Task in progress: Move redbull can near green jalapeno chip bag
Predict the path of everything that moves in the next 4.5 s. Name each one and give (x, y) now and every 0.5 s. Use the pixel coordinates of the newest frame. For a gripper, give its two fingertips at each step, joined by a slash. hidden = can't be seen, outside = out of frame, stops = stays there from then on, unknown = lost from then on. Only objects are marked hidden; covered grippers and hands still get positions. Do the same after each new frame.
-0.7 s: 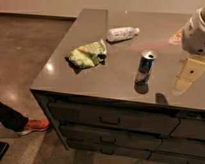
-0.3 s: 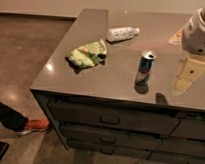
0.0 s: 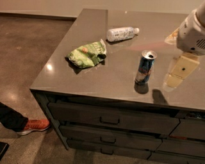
blue and silver Red Bull can: (146, 67) (146, 67) (146, 67) (145, 67) (145, 68) (143, 67) (136, 62) (124, 57) (114, 56) (106, 56)
robot gripper with yellow fingers: (168, 89)/(166, 41) (158, 82)/(164, 41) (151, 77)/(160, 43) (145, 74)/(155, 46) (139, 71)/(151, 49) (137, 65)/(145, 52) (131, 58)/(136, 48) (119, 53)/(124, 44) (109, 52)/(114, 43) (101, 53)/(106, 43)

